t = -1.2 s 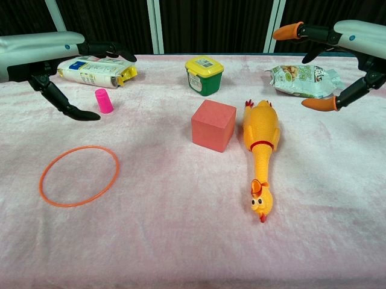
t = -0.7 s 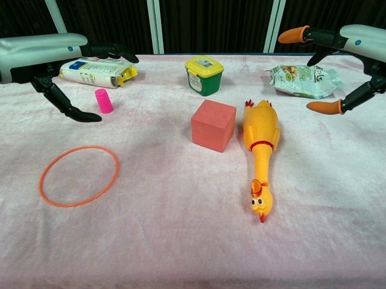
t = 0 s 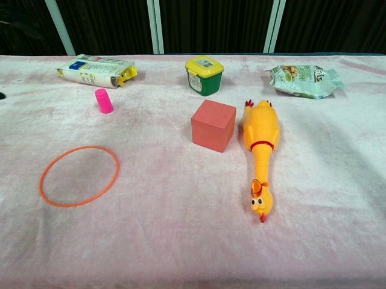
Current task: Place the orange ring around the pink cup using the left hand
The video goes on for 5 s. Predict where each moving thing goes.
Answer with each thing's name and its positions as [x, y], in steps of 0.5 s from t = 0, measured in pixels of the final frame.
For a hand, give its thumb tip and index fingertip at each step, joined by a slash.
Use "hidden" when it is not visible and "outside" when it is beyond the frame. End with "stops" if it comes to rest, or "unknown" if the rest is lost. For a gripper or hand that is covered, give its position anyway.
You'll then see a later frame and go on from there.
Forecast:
left robot hand: [5, 97]/[41, 36] [2, 98]/[0, 51] [10, 155]/[19, 125] [24, 197]/[37, 180] [36, 205]/[46, 191] [42, 204]/[49, 194] [45, 200]/[48, 194] [45, 199]/[46, 195] [45, 200]/[46, 197] [44, 199]/[45, 197] [41, 196]/[42, 194]

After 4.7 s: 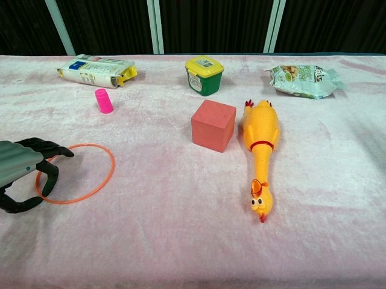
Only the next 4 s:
orange ring: [75, 173] [72, 169] [68, 144] [63, 88] [89, 81] [104, 87] [103, 105] [102, 108] [102, 108]
left robot hand: [43, 199]/[45, 196] [40, 192]/[41, 190] [36, 164]/[37, 161] [32, 108]/[33, 105] [65, 97]/[65, 94] [84, 100]/[85, 97] [87, 117]/[88, 112] [81, 119]/[88, 100] [54, 95]/[67, 66]

